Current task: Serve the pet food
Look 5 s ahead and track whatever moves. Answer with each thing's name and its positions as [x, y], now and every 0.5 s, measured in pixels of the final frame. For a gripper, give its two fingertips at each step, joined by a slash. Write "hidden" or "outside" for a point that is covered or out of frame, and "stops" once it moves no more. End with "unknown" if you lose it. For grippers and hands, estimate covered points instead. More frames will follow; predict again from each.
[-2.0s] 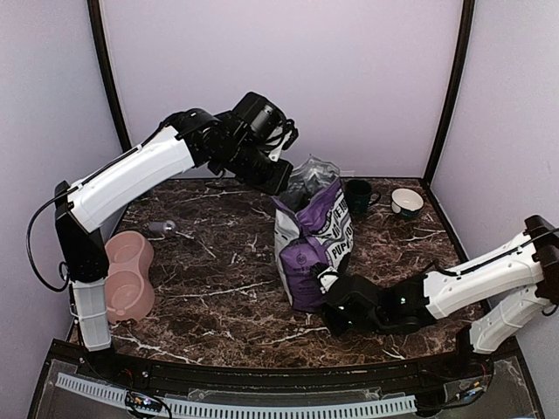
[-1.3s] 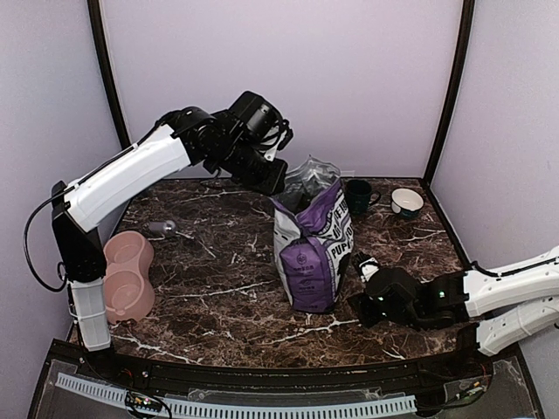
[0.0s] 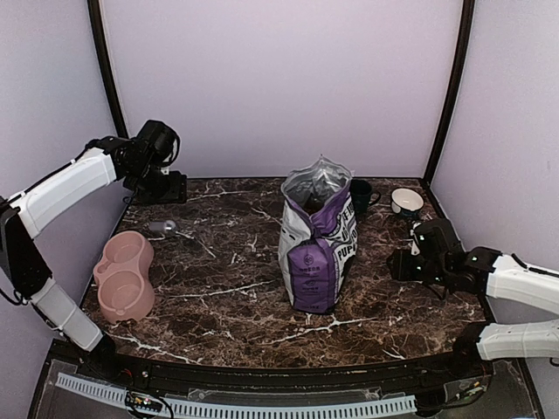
metal scoop: [165, 228] [165, 228] [165, 228] [173, 226] [184, 233] [206, 244] [215, 217] [225, 190] [251, 165] [267, 161] [277, 159]
robot's left gripper: [161, 200]/[186, 198] [173, 231]/[191, 224] [174, 238]/[190, 228] [186, 231]/[189, 229] [194, 243]/[196, 241] [210, 270]/[212, 269] [212, 244]/[214, 244] [221, 222]/[222, 222] [245, 204]/[246, 205] [268, 205]/[268, 206] [273, 201]/[274, 202]
robot's right gripper: [389, 260]/[406, 260] [387, 262]/[404, 262] [383, 270]/[401, 270] [381, 272]/[398, 271] [379, 273]/[396, 273] [379, 268]/[395, 269] [379, 247]/[394, 249] [366, 219]/[377, 218] [308, 200]/[315, 192] [279, 183]/[285, 175] [272, 171]/[276, 165]

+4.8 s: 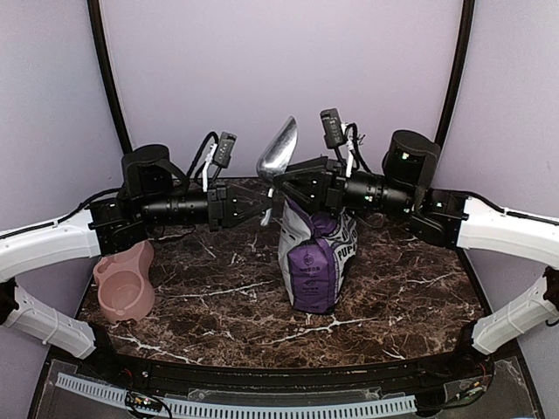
metal scoop: [276, 159] [278, 159] [309, 165] [340, 172] [374, 179] [396, 189] [401, 198] [398, 203] stops
pink double pet bowl: [125, 276] [125, 276] [125, 276] [125, 276] [125, 276] [125, 276] [128, 277] [133, 278] [152, 275] [170, 272] [176, 271]
robot's left gripper: [271, 202]/[272, 203] [274, 201]/[275, 202] [269, 199]/[274, 204] [202, 187]/[231, 194] [131, 222]/[161, 218] [123, 249]/[146, 245] [138, 254]/[150, 250] [147, 250]/[153, 248] [171, 247]/[178, 246] [190, 241]/[197, 240] [192, 241]/[199, 240]
robot's right gripper: [274, 182]/[278, 175] [268, 170]/[268, 169] [272, 169]/[273, 169] [323, 161]/[323, 161] [364, 189]/[364, 189] [381, 205]/[381, 205] [386, 212]/[386, 212] [383, 215]/[383, 215] stops

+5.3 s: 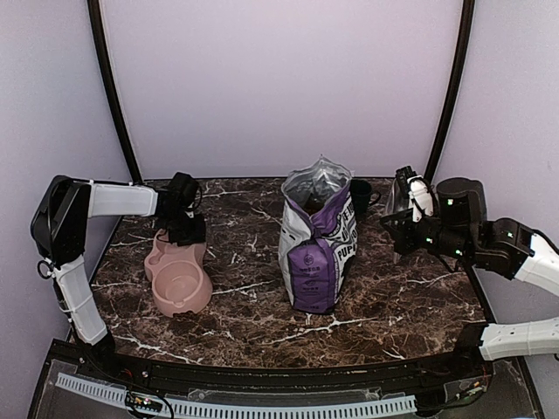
metal scoop: [397, 207] [397, 206] [384, 178] [352, 184] [319, 195] [313, 203] [309, 210] [309, 212] [309, 214] [312, 215] [319, 211]
robot's left gripper: [195, 242]/[205, 240] [193, 226]/[207, 223] [195, 189]/[210, 186] [232, 177]/[244, 178] [269, 185]/[279, 188] [282, 177]/[291, 176] [295, 179]/[306, 177] [298, 182]/[307, 181] [298, 194]/[306, 194] [303, 200]/[305, 200] [306, 200]/[307, 200]
robot's right gripper: [383, 220]/[383, 220] [383, 219]/[383, 219] [371, 191]/[371, 191] [320, 200]/[320, 200] [310, 213]/[310, 213] [306, 222]/[306, 222] [304, 228]/[304, 228] [307, 235]/[307, 235] [310, 234]/[310, 234] [315, 239]/[315, 239] [317, 244]/[330, 219]

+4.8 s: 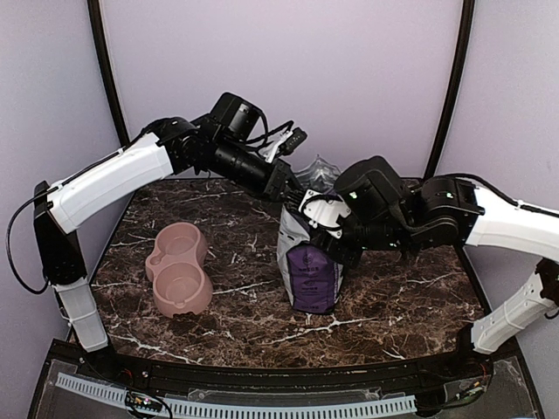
metal scoop: [314, 213] [328, 206] [332, 201] [334, 190] [336, 186] [338, 185] [343, 181] [350, 177] [355, 172] [355, 185] [355, 186]
robot's left gripper: [305, 201]/[307, 201] [307, 196]/[308, 196] [309, 191]/[310, 192] [309, 181]/[310, 181] [311, 178]/[312, 178] [312, 178]/[313, 178] [318, 173]/[319, 173] [324, 173]/[325, 173] [328, 169]/[329, 169] [329, 179]/[330, 179] [329, 179]/[330, 179]
robot's right gripper: [312, 244]/[321, 225] [329, 240]/[349, 208] [347, 222]/[373, 197] [373, 209]/[396, 201] [384, 206]/[400, 204] [383, 207]/[397, 205] [391, 207]/[405, 204] [396, 207]/[404, 203] [404, 200]/[403, 192] [402, 188]/[395, 190] [398, 189]/[391, 193]

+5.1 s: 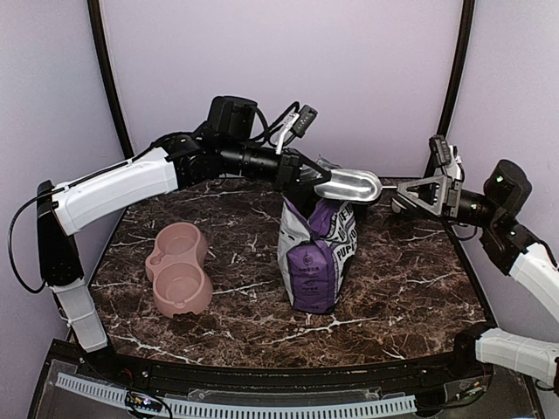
metal scoop: [355, 186] [355, 189] [355, 190] [356, 192] [356, 194] [355, 196] [356, 197] [359, 199] [361, 202] [364, 204] [366, 206]
robot's left gripper: [329, 179]/[330, 179] [329, 181]/[330, 181] [330, 182]/[330, 182] [331, 182]/[331, 183] [331, 183]/[331, 184] [330, 186]/[331, 187] [329, 185]/[329, 186] [325, 188]/[327, 190] [285, 164]/[295, 170] [248, 169]/[273, 179] [236, 185]/[264, 193]
robot's right gripper: [398, 189]/[390, 193] [392, 187]/[387, 191] [388, 191]/[385, 194] [386, 193]/[384, 196] [384, 196]/[383, 198] [382, 201]/[382, 202] [383, 201]/[382, 201] [382, 203]/[382, 204] [386, 205]/[387, 206] stops

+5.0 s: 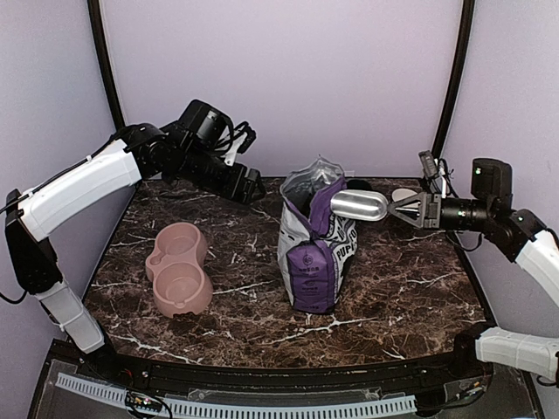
purple and white pet food bag: [316, 237] [316, 237] [316, 237] [316, 237] [316, 237] [316, 237] [315, 236] [310, 234] [300, 226] [283, 214] [278, 210]
metal scoop: [366, 206] [367, 207] [371, 207] [386, 206] [393, 207] [394, 208] [394, 208] [394, 206] [390, 190] [383, 170] [377, 167]
robot's left gripper: [236, 186]/[264, 195] [235, 198]/[264, 205] [244, 189]/[272, 194] [265, 170]/[291, 170] [287, 191]/[304, 193] [292, 193]/[301, 194] [292, 192]/[293, 192] [284, 185]/[285, 185] [277, 174]/[278, 174] [259, 161]/[260, 162] [266, 159]/[266, 160]
robot's right gripper: [389, 208]/[390, 209] [390, 208]/[391, 209] [394, 212]/[395, 212] [407, 209]/[409, 209] [412, 211]/[414, 211] [412, 212]/[414, 212] [412, 212]/[414, 212] [412, 212]/[414, 212] [408, 189]/[410, 189] [404, 175]/[406, 175] [400, 168]/[401, 169]

